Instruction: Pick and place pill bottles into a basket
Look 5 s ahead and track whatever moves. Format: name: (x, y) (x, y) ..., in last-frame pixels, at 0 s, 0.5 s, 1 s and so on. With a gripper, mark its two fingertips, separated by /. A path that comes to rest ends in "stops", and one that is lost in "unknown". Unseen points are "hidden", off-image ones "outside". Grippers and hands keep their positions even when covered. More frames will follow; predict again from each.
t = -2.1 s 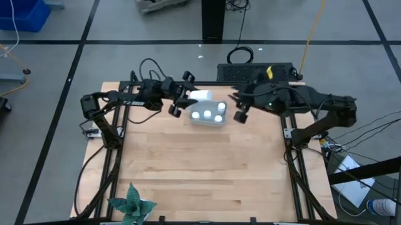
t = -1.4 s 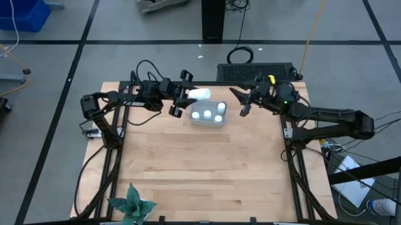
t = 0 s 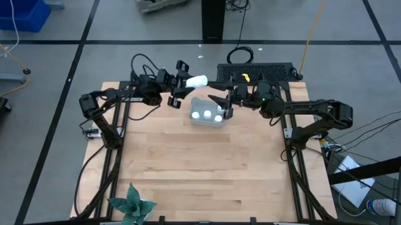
white pill bottle: (197, 82) (197, 83) (197, 84) (197, 83) (197, 83) (197, 83) (197, 84) (198, 83) (207, 77) (208, 86) (207, 91)
robot's left gripper: (196, 79)/(194, 88) (196, 79)/(194, 88) (196, 80)/(194, 89) (196, 80)/(194, 89) (196, 80)/(194, 89) (197, 82)/(194, 91) (197, 82)/(194, 91) (198, 78)/(193, 90) (196, 69)/(187, 85) (195, 67)/(187, 82) (194, 65)/(186, 79)
robot's right gripper: (209, 94)/(210, 86) (204, 90)/(206, 79) (197, 89)/(201, 74) (197, 88)/(200, 72) (195, 89)/(197, 77) (196, 90)/(197, 76) (195, 87)/(196, 79) (197, 86)/(197, 78) (205, 81)/(206, 73) (205, 89)/(206, 82) (199, 97)/(200, 91)

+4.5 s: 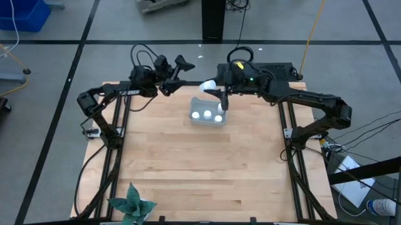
white pill bottle: (208, 86) (207, 91) (205, 97) (206, 98) (205, 98) (203, 103) (202, 105) (202, 104) (203, 104) (205, 103) (207, 106)
robot's right gripper: (205, 89)/(206, 82) (199, 97)/(200, 91) (201, 101)/(203, 95) (203, 99)/(204, 94) (203, 100)/(205, 95) (200, 106)/(202, 101) (199, 108)/(200, 104) (198, 106)/(200, 102) (200, 107)/(202, 103) (202, 106)/(204, 101) (205, 108)/(207, 103)

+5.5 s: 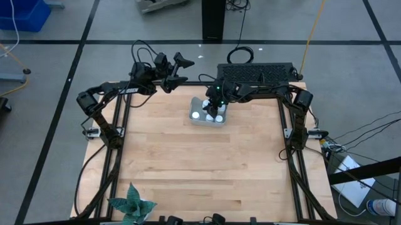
robot's left gripper: (194, 63)/(187, 78) (194, 63)/(187, 78) (194, 63)/(187, 78) (194, 64)/(187, 79) (176, 64)/(166, 78) (151, 69)/(152, 85) (138, 83)/(141, 99) (139, 93)/(143, 106) (138, 93)/(143, 104) (139, 90)/(149, 100) (145, 97)/(154, 106)
robot's right gripper: (203, 108)/(205, 104) (203, 109)/(205, 104) (201, 107)/(204, 103) (199, 101)/(202, 96) (220, 85)/(222, 78) (252, 93)/(253, 85) (277, 97)/(281, 90) (274, 103)/(278, 96) (265, 100)/(269, 94) (262, 100)/(267, 94) (253, 111)/(256, 105)

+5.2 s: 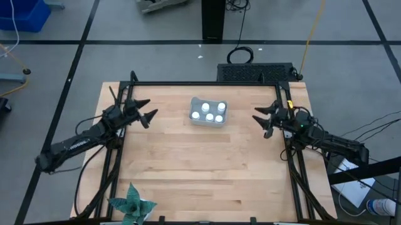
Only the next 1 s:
robot's left gripper: (150, 100)/(158, 110) (160, 112)/(166, 124) (163, 114)/(169, 128)
robot's right gripper: (250, 118)/(252, 111) (250, 128)/(250, 121) (248, 134)/(248, 127)

